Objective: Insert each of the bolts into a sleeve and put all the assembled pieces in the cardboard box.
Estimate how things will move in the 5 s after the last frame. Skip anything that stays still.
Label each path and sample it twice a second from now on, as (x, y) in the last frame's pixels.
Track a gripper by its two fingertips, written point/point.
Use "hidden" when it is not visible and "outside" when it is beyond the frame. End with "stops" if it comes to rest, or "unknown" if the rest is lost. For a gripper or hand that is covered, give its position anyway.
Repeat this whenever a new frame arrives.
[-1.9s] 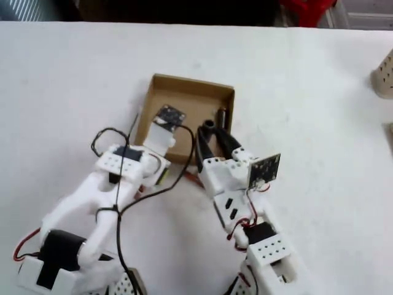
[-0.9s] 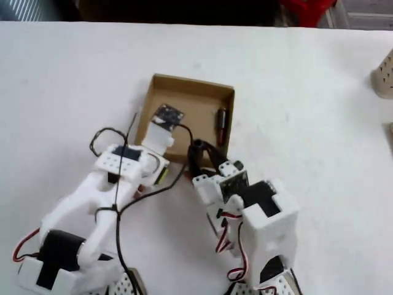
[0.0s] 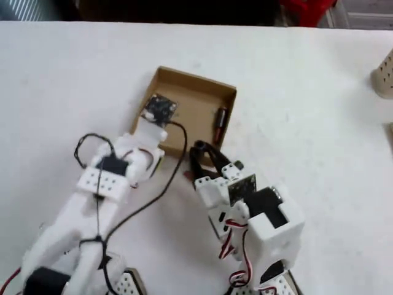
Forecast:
black sleeve: (200, 147) (197, 147) (195, 150) (193, 151) (193, 151) (193, 151) hidden hidden hidden (193, 151) (193, 151)
rusty bolt: hidden (147, 126) (149, 122) (165, 128) (176, 131) (179, 129) (188, 126) (189, 125) (186, 124) (183, 123) (182, 123)
left gripper: (139, 144)/(149, 149) (143, 127)/(154, 125) (145, 124)/(157, 124) (161, 130)/(173, 131) (171, 133)/(184, 135) (175, 130)/(188, 133) (183, 128)/(196, 130) (185, 126)/(197, 129) (181, 125)/(193, 128) (178, 124)/(190, 127) (178, 124)/(190, 127)
right gripper: (193, 149)/(206, 145) (190, 150)/(204, 146) (188, 152)/(201, 148) stops

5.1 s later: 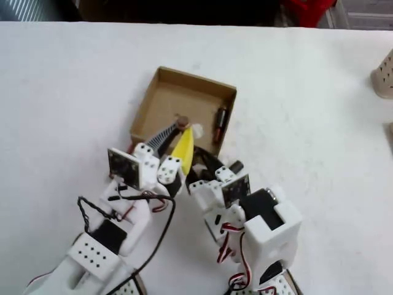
rusty bolt: (182, 124) (185, 119) (185, 119) (186, 129) (186, 138) (187, 146) (191, 149) stops
left gripper: (178, 124)/(190, 127) (181, 120)/(193, 122) (181, 120)/(193, 122) (181, 129)/(193, 131) (181, 139)/(192, 141) (182, 146)/(198, 150) (185, 149)/(214, 159) (183, 144)/(212, 154) (178, 138)/(207, 147) (160, 132)/(182, 136) (126, 146)/(132, 146)

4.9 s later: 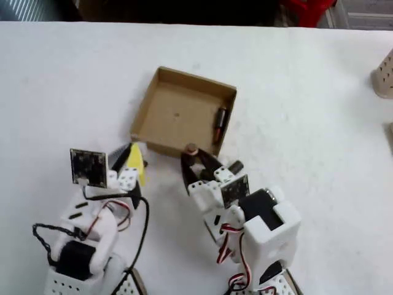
black sleeve: (192, 153) (195, 151) (198, 149) (205, 141) (208, 119) (205, 108) (206, 109) hidden hidden hidden (210, 113)
rusty bolt: (192, 152) (195, 150) (198, 148) (205, 142) (208, 123) (205, 113) (206, 116) (208, 118) stops
left gripper: (130, 144)/(136, 144) (110, 157)/(116, 156) (97, 173)/(103, 172) (99, 192)/(106, 192) stops
right gripper: (184, 154)/(199, 151) (188, 153)/(202, 149) (191, 151)/(206, 148) (197, 143)/(213, 141) (200, 122)/(215, 120) (198, 110)/(212, 107) (199, 111)/(213, 108) (202, 113)/(216, 111) (203, 114)/(217, 112) (214, 116)/(230, 114) (232, 122)/(248, 120)

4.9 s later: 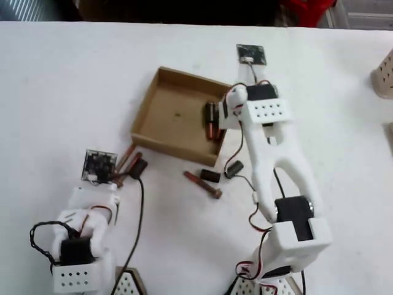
black sleeve: (234, 169) (234, 169) (234, 169) (234, 170) (234, 172) (235, 172) (237, 171) (238, 173) (253, 178) (269, 181) (283, 180)
right gripper: (231, 118)/(247, 116) (237, 138)/(253, 136) (239, 155)/(255, 153) (227, 162)/(243, 158) (228, 167)/(243, 163) (231, 168)/(246, 165) (232, 169)/(245, 167) (233, 170)/(246, 168) (250, 172)/(262, 172) (266, 173)/(277, 175) (279, 172)/(290, 175)

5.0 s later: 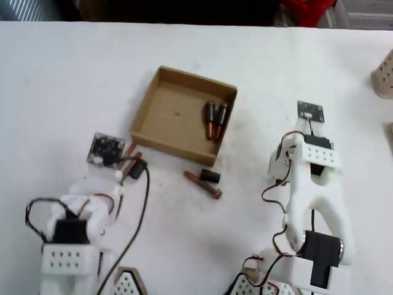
black sleeve: (210, 176) (210, 176) (210, 176) hidden hidden hidden hidden hidden hidden (162, 160) (162, 160)
left gripper: (103, 186)/(109, 187) (144, 176)/(149, 181) (178, 169)/(182, 177) (187, 172)/(189, 185) (196, 175)/(195, 193) (202, 178)/(200, 193) (205, 180)/(204, 192) (202, 179)/(205, 188) (181, 171)/(187, 177) (147, 163)/(154, 167) (115, 159)/(123, 162)
right gripper: (279, 172)/(290, 175) (280, 172)/(292, 175) (282, 172)/(293, 175) (284, 172)/(295, 175) (286, 172)/(297, 175) (287, 171)/(299, 175) (287, 171)/(299, 175) (288, 171)/(299, 175) (288, 171)/(300, 175) (284, 172)/(296, 175) (267, 173)/(279, 174)

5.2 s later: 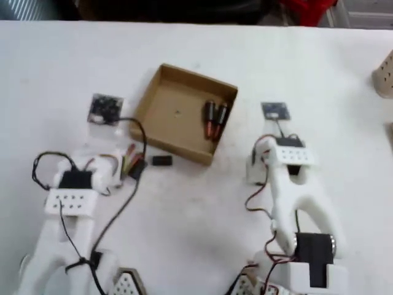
black sleeve: hidden hidden hidden (186, 153) (183, 151) (164, 157) (166, 156) (168, 155) (165, 160) (163, 162) (162, 163)
left gripper: (103, 158)/(112, 160) (98, 156)/(107, 157) (98, 156)/(107, 157) (98, 156)/(107, 157) (98, 156)/(107, 157) (98, 156)/(107, 157) (100, 158)/(109, 159) (100, 156)/(109, 157) (100, 150)/(109, 151) (101, 140)/(110, 140) (102, 130)/(112, 130)
right gripper: (257, 173)/(269, 173) (222, 176)/(235, 172) (198, 170)/(210, 165) (181, 157)/(193, 152) (176, 154)/(190, 151) (157, 162)/(171, 156) (158, 162)/(173, 155) (161, 161)/(175, 154) (158, 166)/(172, 159) (157, 167)/(171, 160) (156, 168)/(170, 161)

